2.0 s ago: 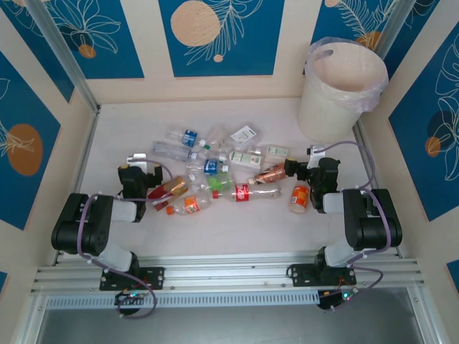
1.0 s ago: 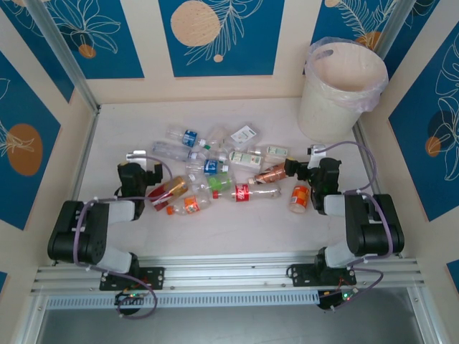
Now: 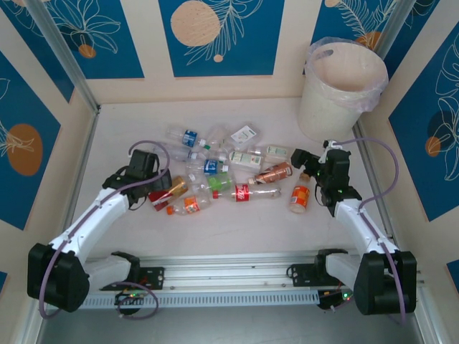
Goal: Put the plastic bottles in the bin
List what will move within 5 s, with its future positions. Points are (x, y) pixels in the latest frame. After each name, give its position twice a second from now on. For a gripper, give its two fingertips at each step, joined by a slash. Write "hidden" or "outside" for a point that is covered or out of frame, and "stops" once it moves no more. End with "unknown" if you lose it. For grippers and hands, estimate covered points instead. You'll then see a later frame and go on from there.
orange-label bottle with gold cap: (300, 195) (300, 195) (300, 195) (306, 173) (309, 105) (336, 57) (344, 52) (332, 69) hidden hidden hidden
robot's left gripper: (136, 182)/(163, 178) (137, 184)/(164, 179) (139, 183)/(164, 176) (134, 184)/(159, 174) (136, 182)/(159, 171) (135, 186)/(157, 173) (134, 187)/(156, 174) (131, 187)/(152, 173) (129, 189)/(151, 176) (132, 188)/(156, 180) (148, 180)/(174, 181)
robot's right gripper: (298, 152)/(320, 160) (293, 185)/(313, 196) (294, 193)/(307, 201) (299, 178)/(311, 184) (302, 109)/(315, 112) (326, 63)/(339, 67) (334, 57)/(345, 63) (323, 79)/(334, 84) (318, 78)/(334, 86) (322, 63)/(346, 72) (296, 104)/(319, 103)

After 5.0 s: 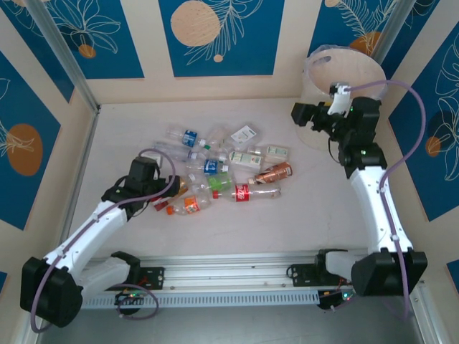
red and gold tea bottle: (170, 191) (170, 191) (169, 191) (165, 186) (166, 162) (217, 152) (222, 142) (226, 136) (231, 135) (259, 125) (300, 97)
robot's left gripper: (148, 180)/(174, 181) (164, 168)/(185, 183) (172, 177)/(185, 191) (171, 174)/(180, 184) (167, 144)/(181, 152) (216, 136)/(225, 143) (229, 126)/(237, 131) (224, 122)/(232, 124) (219, 125)/(234, 126) (195, 128)/(215, 129) (165, 155)/(187, 147)
robot's right gripper: (296, 103)/(320, 103) (293, 118)/(318, 117) (297, 119)/(323, 118) (298, 120)/(324, 119) (284, 131)/(305, 129) (243, 162)/(256, 150) (218, 163)/(234, 149) (214, 147)/(231, 137) (220, 148)/(235, 139) (249, 137)/(265, 132) (289, 102)/(307, 102)

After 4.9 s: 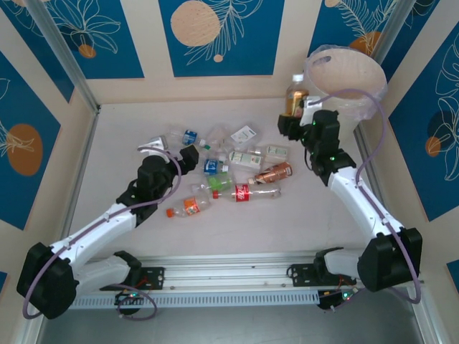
red and gold tea bottle: (295, 105) (321, 65) (336, 42) hidden hidden hidden hidden hidden hidden hidden hidden
robot's left gripper: (169, 153)/(191, 146) (154, 163)/(173, 150) (152, 165)/(169, 152) (143, 172)/(160, 158) (140, 174)/(157, 160) (143, 178)/(162, 163) (159, 178)/(183, 174) (172, 184)/(192, 201) (169, 201)/(178, 224) (173, 206)/(178, 225) (176, 216)/(178, 223)
robot's right gripper: (283, 115)/(301, 114) (315, 56)/(333, 58) (332, 54)/(350, 58) (349, 67)/(370, 70) (347, 73)/(372, 75) (342, 62)/(371, 69) (318, 83)/(345, 90) (298, 124)/(323, 124) (296, 129)/(322, 125) stops

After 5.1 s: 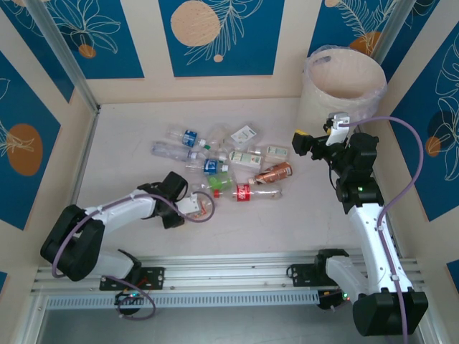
clear soda bottle with orange cap and label: (196, 209) (200, 184) (217, 174) (234, 164) (245, 158) (257, 145) (280, 98) (338, 65) (345, 80) (344, 89) hidden
robot's left gripper: (177, 214)/(179, 220) (184, 191)/(187, 197) (217, 174)/(221, 179) (233, 180)/(235, 184) (239, 181)/(240, 186) (244, 178)/(246, 183) (221, 172)/(232, 189) (200, 167)/(218, 182) (196, 168)/(215, 181) (194, 167)/(214, 180) (188, 166)/(209, 176)
robot's right gripper: (298, 130)/(324, 125) (291, 133)/(316, 130) (246, 162)/(258, 156) (232, 151)/(244, 145) (236, 147)/(241, 145) (247, 144)/(252, 143) (277, 84)/(287, 84) (342, 47)/(352, 52) (343, 62)/(354, 67) (341, 74)/(359, 82) (338, 72)/(362, 84)

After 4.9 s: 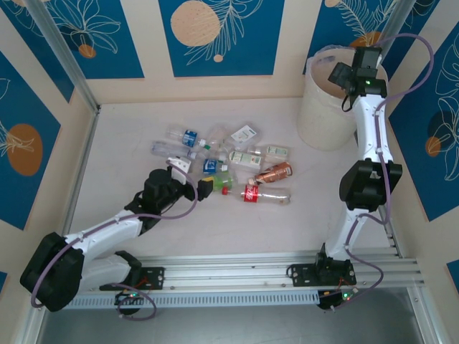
brown coffee bottle: (273, 173) (273, 173) (273, 173) (273, 173) (275, 175) (286, 168) (295, 151) (310, 114) (335, 76) (350, 66) (347, 82)
clear cola bottle with red label: (257, 194) (257, 194) (257, 194) (257, 194) (257, 196) (257, 202) stops
robot's left gripper: (190, 166)/(211, 177) (172, 167)/(196, 169) (157, 173)/(180, 166) (156, 176)/(178, 168) (153, 177)/(175, 168) (152, 179)/(174, 169) (153, 181)/(174, 170) (157, 184)/(177, 173) (156, 183)/(175, 171) (151, 186)/(171, 173) (151, 187)/(170, 174)
robot's right gripper: (340, 74)/(362, 85) (316, 63)/(342, 72) (269, 138)/(292, 132) (272, 162)/(293, 175) (271, 168)/(284, 180) (286, 157)/(295, 167) (294, 142)/(305, 150) (303, 103)/(316, 105) (339, 59)/(352, 67) (352, 57)/(364, 66) (348, 52)/(363, 70)

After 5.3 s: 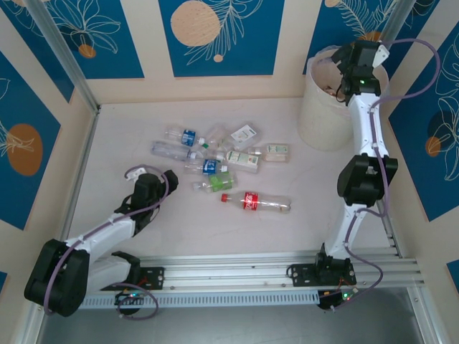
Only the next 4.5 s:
clear cola bottle with red label: (257, 201) (257, 201) (257, 201) (256, 200) (255, 200) (257, 198) (260, 195) (272, 182) (288, 162) (296, 120)
robot's left gripper: (150, 188)/(169, 175) (156, 189)/(176, 177) (167, 179)/(184, 167) (163, 180)/(180, 167) (160, 182)/(176, 168) (159, 184)/(175, 170) (159, 185)/(175, 171) (164, 180)/(180, 167) (175, 167)/(189, 159) (180, 166)/(194, 158)
robot's right gripper: (345, 53)/(363, 73) (328, 66)/(352, 79) (254, 140)/(272, 126) (237, 196)/(245, 176) (228, 209)/(228, 194) (228, 207)/(227, 196) (230, 207)/(229, 199) (235, 178)/(237, 170) (276, 137)/(283, 132) (302, 87)/(310, 86)

